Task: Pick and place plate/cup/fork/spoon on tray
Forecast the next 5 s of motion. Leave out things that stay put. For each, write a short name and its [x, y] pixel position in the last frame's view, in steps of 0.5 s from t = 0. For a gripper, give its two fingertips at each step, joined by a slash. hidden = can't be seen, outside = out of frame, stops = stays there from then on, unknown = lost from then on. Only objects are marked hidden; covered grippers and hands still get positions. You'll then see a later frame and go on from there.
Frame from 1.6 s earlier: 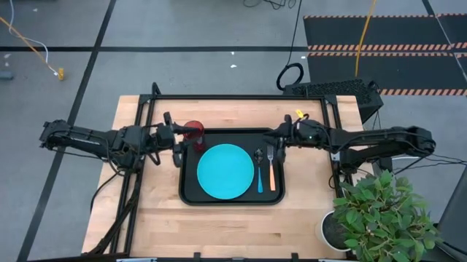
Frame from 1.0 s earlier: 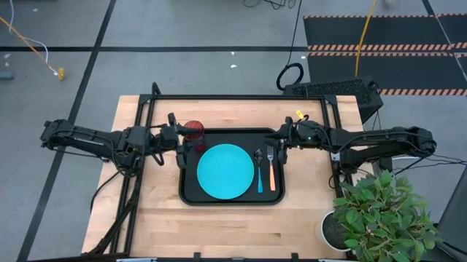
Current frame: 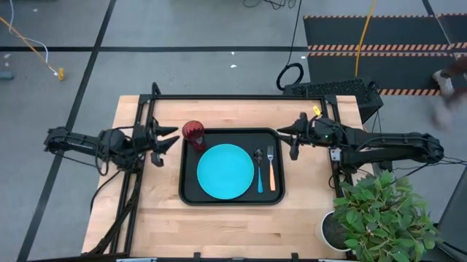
robot's left gripper: [180, 129]/[181, 137] [178, 141]/[178, 142] [179, 140]/[179, 140] [179, 141]/[179, 141] [179, 141]/[179, 141] [180, 158]/[180, 158] [181, 156]/[181, 156] [182, 144]/[182, 144] [182, 155]/[182, 156] stops
robot's right gripper: [276, 133]/[277, 129] [282, 136]/[283, 132] [285, 141]/[285, 141] [290, 145]/[290, 145] [291, 147]/[291, 147] [291, 149]/[291, 149] stops

